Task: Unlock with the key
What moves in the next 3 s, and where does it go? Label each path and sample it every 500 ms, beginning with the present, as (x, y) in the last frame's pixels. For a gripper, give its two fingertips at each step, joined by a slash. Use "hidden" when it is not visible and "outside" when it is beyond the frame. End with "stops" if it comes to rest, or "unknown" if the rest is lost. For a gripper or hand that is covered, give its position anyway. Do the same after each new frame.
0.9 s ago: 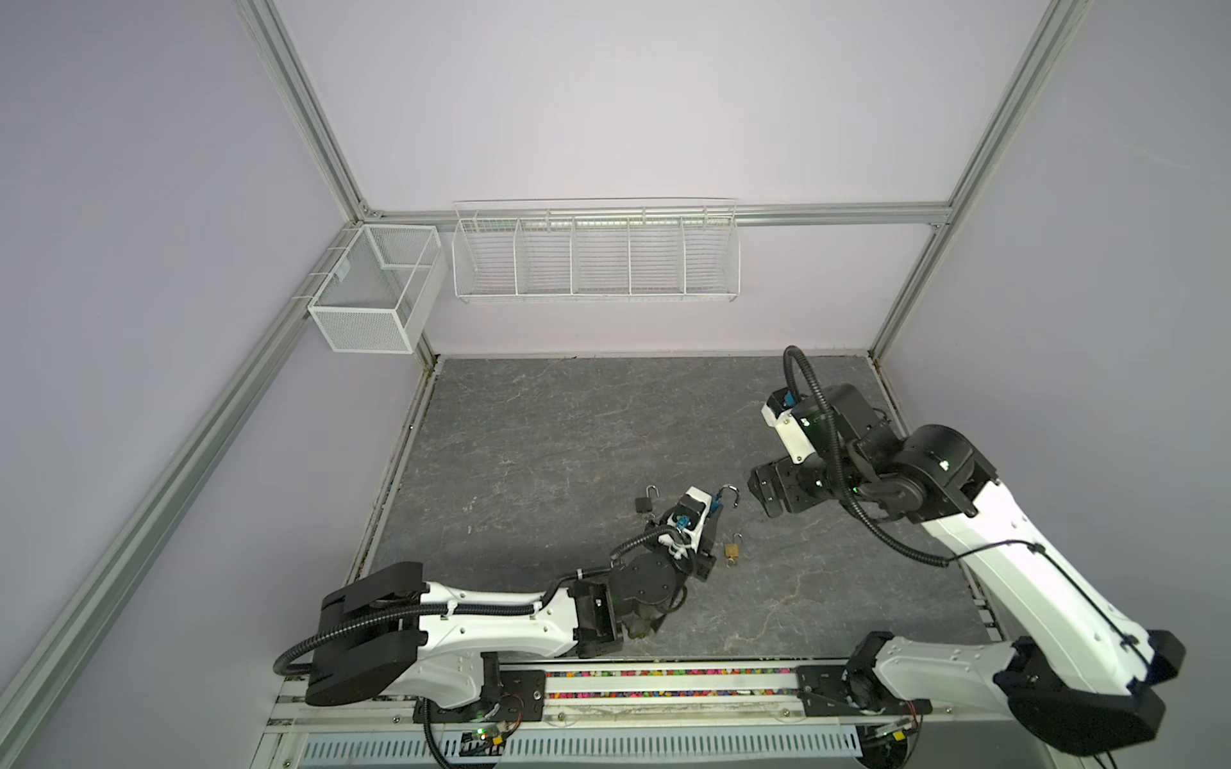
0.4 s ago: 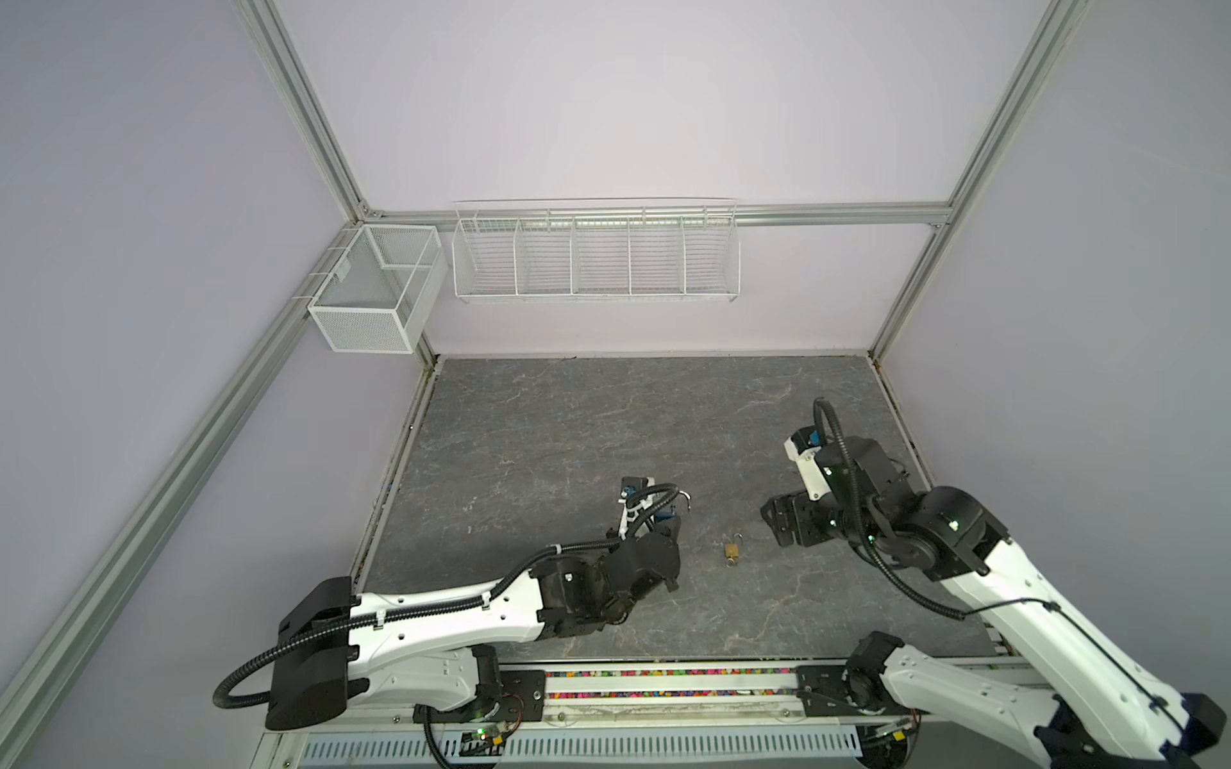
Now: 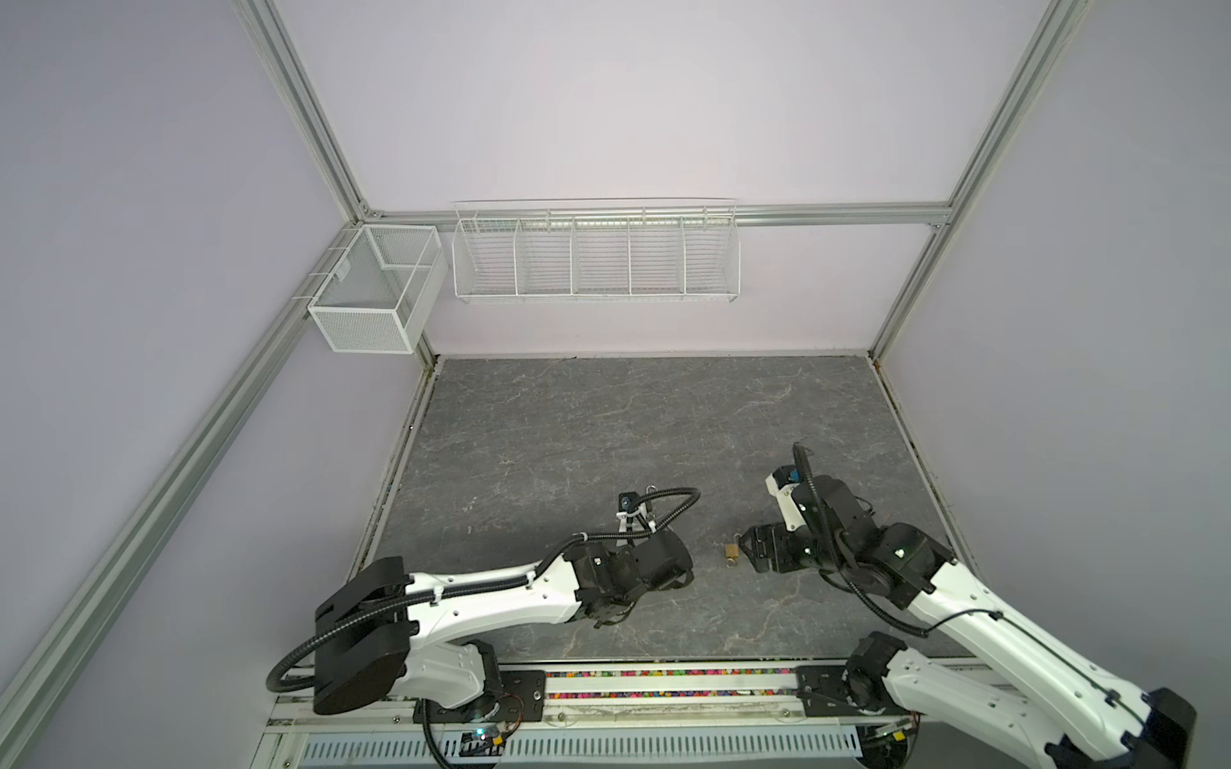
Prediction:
robot's left gripper: (642, 555)/(661, 554) (649, 575)/(668, 574) (642, 582)/(660, 581) (629, 571)/(667, 568) (510, 450)/(562, 429) (447, 484)/(496, 468) (458, 460)/(507, 448)
robot's right gripper: (740, 537)/(779, 531) (740, 534)/(780, 532) (743, 534)/(783, 533) (752, 526)/(794, 527) (836, 464)/(886, 480) (862, 473)/(904, 493) (809, 460)/(850, 464)

